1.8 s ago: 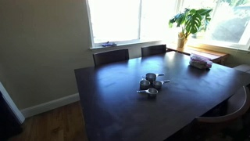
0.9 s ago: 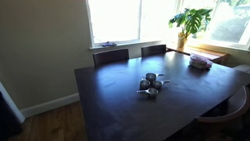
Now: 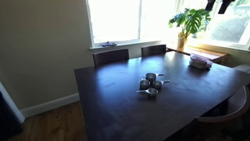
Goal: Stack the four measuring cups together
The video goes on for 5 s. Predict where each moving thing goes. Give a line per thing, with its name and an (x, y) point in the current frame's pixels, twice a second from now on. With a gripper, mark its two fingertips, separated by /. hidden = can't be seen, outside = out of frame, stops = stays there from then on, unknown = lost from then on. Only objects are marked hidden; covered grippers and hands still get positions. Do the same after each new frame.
gripper: (220, 13)/(208, 10) (192, 37)/(181, 38) (188, 52)/(177, 54) (188, 53)/(177, 56) (180, 71)/(170, 75) (171, 80)/(161, 83) (167, 85)/(157, 89) (165, 87)/(156, 91) (162, 90)/(153, 94) (157, 91)/(153, 93) (156, 90)/(155, 91)

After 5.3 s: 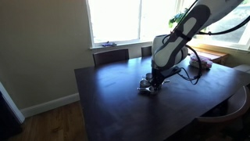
smallest metal measuring cup: (151, 90) (152, 93) (152, 93) (152, 93) (152, 93) (152, 93) (153, 92) (153, 92) (152, 92) (150, 90) (150, 82)
gripper: (157, 90)/(156, 91) (157, 88)/(157, 89) (161, 84)/(160, 84) (165, 86)/(162, 89) (164, 86)/(156, 91) (163, 89)/(155, 92) (162, 92)/(157, 95) (158, 92)/(157, 92) (158, 93)/(157, 93) (156, 91)/(155, 91) (155, 84)/(155, 84)

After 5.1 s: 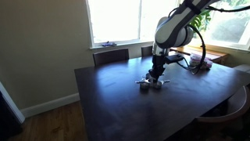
smallest metal measuring cup: (150, 81) (154, 77) (156, 77) (156, 78) (155, 80) (154, 81) stops
gripper: (155, 83)/(155, 83) (159, 78)/(159, 78) (161, 78)/(161, 78) (162, 79)/(162, 79) (161, 81)/(160, 81) (161, 81)/(159, 81) (163, 80)/(156, 82) (168, 78)/(159, 81) (167, 78)/(158, 80) (165, 80)/(155, 82) (162, 81)/(154, 84)

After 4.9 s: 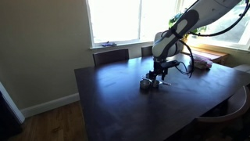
smallest metal measuring cup: (154, 82) (153, 81) (152, 80) (152, 80) (151, 78) (151, 74) (148, 75) (144, 79) (143, 80) (142, 81) (141, 82)
small metal measuring cup: (157, 83) (156, 83) (155, 82) (155, 82) (154, 80) (154, 76) (151, 76) (147, 80) (146, 81) (144, 82) (143, 84)
gripper: (163, 80)/(154, 83) (160, 82)/(154, 84) (157, 83)/(156, 83) (156, 82)/(156, 82) (155, 81)/(154, 81) (156, 74)/(155, 74) (152, 76)/(151, 76) (149, 80)/(148, 80) (147, 81)/(147, 81) (146, 81)/(145, 81) (149, 80)/(144, 81)

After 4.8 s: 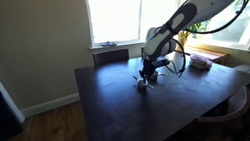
smallest metal measuring cup: (141, 82) (141, 82) (141, 82) (141, 82) (141, 82) (141, 82) (141, 82) (140, 81) (141, 73) (145, 67) (151, 65)
small metal measuring cup: (143, 84) (143, 84) (143, 84) (143, 84) (144, 84) (144, 84) (143, 83) (143, 82) (143, 75) (147, 68) (153, 66)
medium metal measuring cup: (142, 84) (142, 84) (142, 84) (142, 84) (142, 84) (142, 83) (142, 83) (141, 82) (142, 74) (146, 68) (152, 66)
gripper: (148, 80)/(144, 82) (150, 77)/(142, 79) (155, 77)/(144, 80) (155, 81)/(144, 83) (151, 83)/(142, 85) (148, 84)/(144, 85) (146, 83)/(145, 83) (145, 82)/(144, 82) (146, 75)/(144, 75) (151, 67)/(149, 67) (157, 67)/(156, 67)

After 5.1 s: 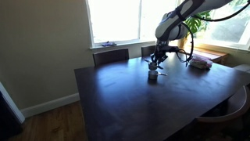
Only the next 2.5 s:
smallest metal measuring cup: (152, 65) (154, 67) (152, 69) (152, 72) stops
small metal measuring cup: (154, 66) (156, 69) (154, 70) (154, 74) stops
medium metal measuring cup: (153, 66) (155, 69) (153, 70) (153, 73) stops
gripper: (158, 67)/(156, 67) (160, 69)/(159, 69) (158, 70)/(157, 70) (158, 72)/(155, 72) (159, 68)/(151, 68) (164, 60)/(153, 61)

